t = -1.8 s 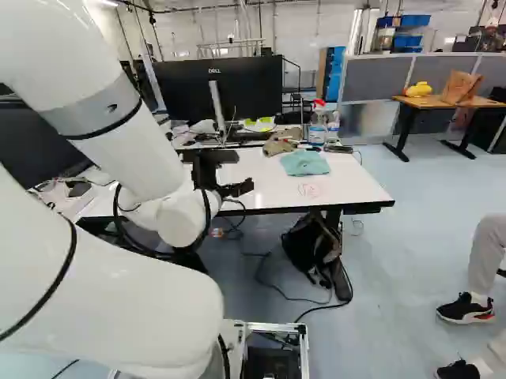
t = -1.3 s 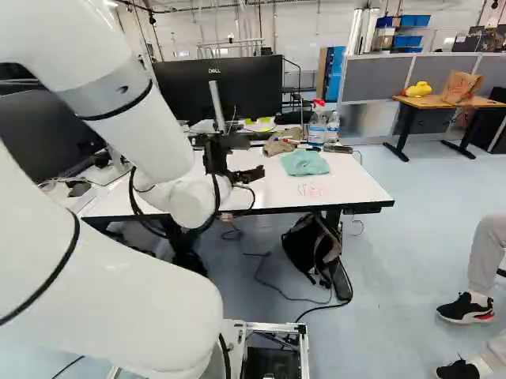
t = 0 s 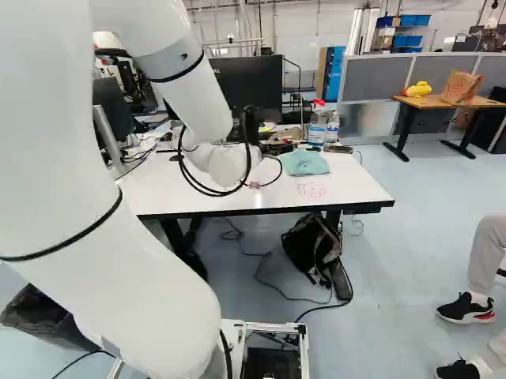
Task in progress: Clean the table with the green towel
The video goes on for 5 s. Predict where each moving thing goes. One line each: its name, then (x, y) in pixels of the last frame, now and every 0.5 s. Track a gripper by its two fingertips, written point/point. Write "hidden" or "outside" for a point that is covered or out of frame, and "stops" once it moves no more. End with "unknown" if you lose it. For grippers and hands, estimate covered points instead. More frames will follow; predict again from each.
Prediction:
green towel: (304, 163) (304, 163) (304, 163) (304, 163) (304, 163) (304, 163) (304, 163) (304, 163) (304, 162) (306, 157) (307, 153)
robot's right gripper: (259, 142)/(292, 145) (270, 138)/(302, 141) (279, 135)/(310, 138) (287, 139)/(316, 143) (292, 143)/(319, 147) (295, 148)/(322, 153) (298, 155)/(324, 162) (300, 158)/(323, 164) (310, 161)/(314, 162) (311, 156)/(314, 157) (311, 149)/(315, 150)

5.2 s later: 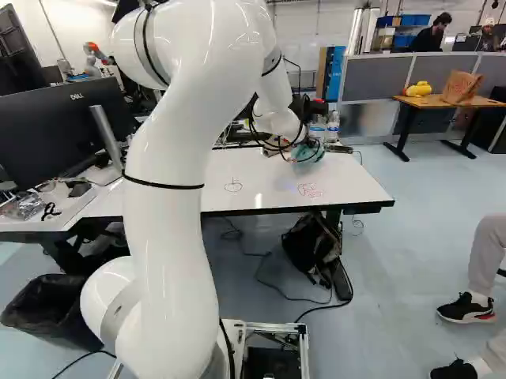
green towel: (308, 151) (309, 152) (310, 155) (312, 161) (314, 166) (313, 170) (312, 174) (309, 179) (305, 185) (299, 191) (296, 194)
robot's right gripper: (312, 146)/(315, 147) (313, 144)/(316, 144) (315, 148)/(318, 149) (317, 153)/(321, 154) (321, 158)/(325, 159) (321, 162)/(325, 163) (320, 167)/(323, 168) (317, 173)/(321, 174) (312, 180)/(316, 182) (306, 187)/(310, 189) (302, 191)/(305, 194)

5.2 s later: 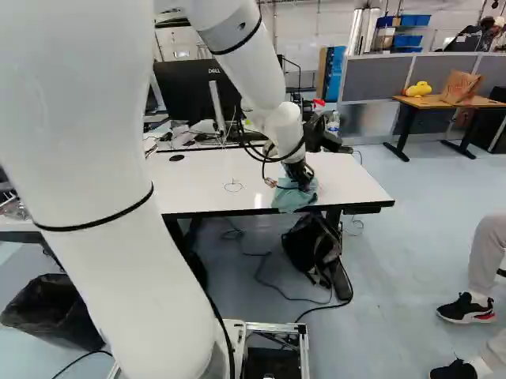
green towel: (295, 194) (302, 195) (311, 193) (319, 187) (320, 180) (315, 175) (309, 177) (304, 182) (305, 187) (308, 193) (318, 188)
robot's right gripper: (302, 191)/(305, 194) (311, 197)/(314, 200) (323, 193)/(326, 196) (329, 186)/(332, 189) (331, 179)/(334, 182) (324, 173)/(327, 175) (313, 175)/(316, 177) (309, 181)/(312, 183) (308, 188)/(311, 190) (317, 191)/(320, 194) (328, 187)/(331, 190)

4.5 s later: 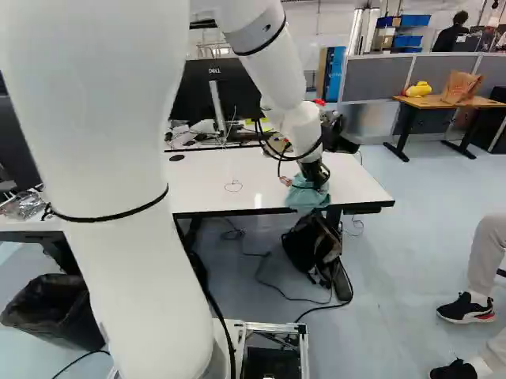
green towel: (308, 193) (318, 188) (321, 183) (319, 180) (314, 179) (304, 183) (296, 189) (300, 192) (305, 193) (300, 190) (287, 186)
robot's right gripper: (317, 191)/(320, 194) (328, 187)/(331, 190) (337, 182)/(340, 184) (331, 176)/(334, 178) (319, 177)/(322, 179) (309, 181)/(312, 183) (301, 187)/(304, 189) (305, 192)/(308, 194) (315, 192)/(318, 194) (309, 183)/(313, 185) (296, 178)/(299, 180)

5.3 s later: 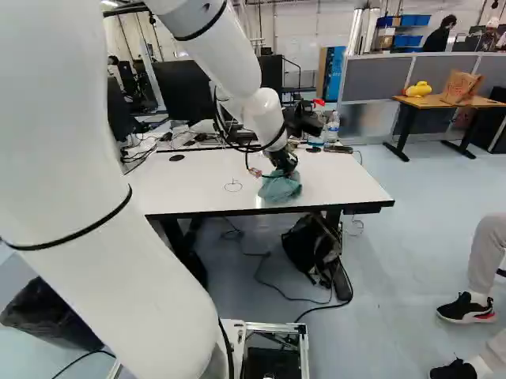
green towel: (280, 186) (268, 186) (259, 186) (257, 181) (248, 177) (236, 177) (225, 180) (226, 188) (225, 191) (225, 194) (231, 192)
robot's right gripper: (288, 178)/(291, 180) (275, 178)/(278, 180) (266, 178)/(269, 180) (265, 171)/(269, 173) (254, 168)/(258, 169) (241, 167)/(245, 169) (230, 170)/(234, 172) (231, 179)/(234, 180) (231, 183)/(235, 184) (229, 188)/(232, 189) (235, 189)/(239, 190)

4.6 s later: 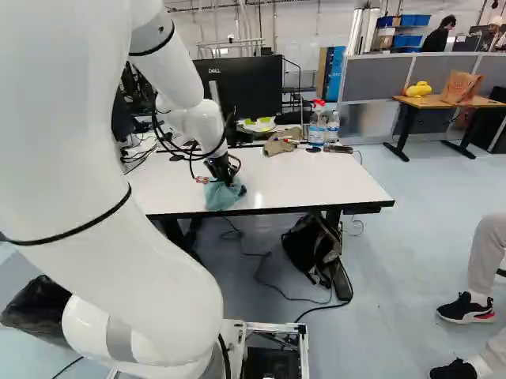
green towel: (225, 194) (233, 191) (242, 188) (245, 183) (246, 176) (240, 174) (232, 177) (224, 183) (222, 189) (225, 193) (236, 190)
robot's right gripper: (229, 188)/(232, 189) (238, 188)/(241, 190) (249, 183)/(252, 185) (254, 177)/(257, 178) (253, 171)/(256, 172) (246, 168)/(249, 170) (236, 172)/(239, 173) (227, 177)/(230, 178) (223, 184)/(226, 185) (231, 186)/(234, 188) (242, 184)/(245, 186)

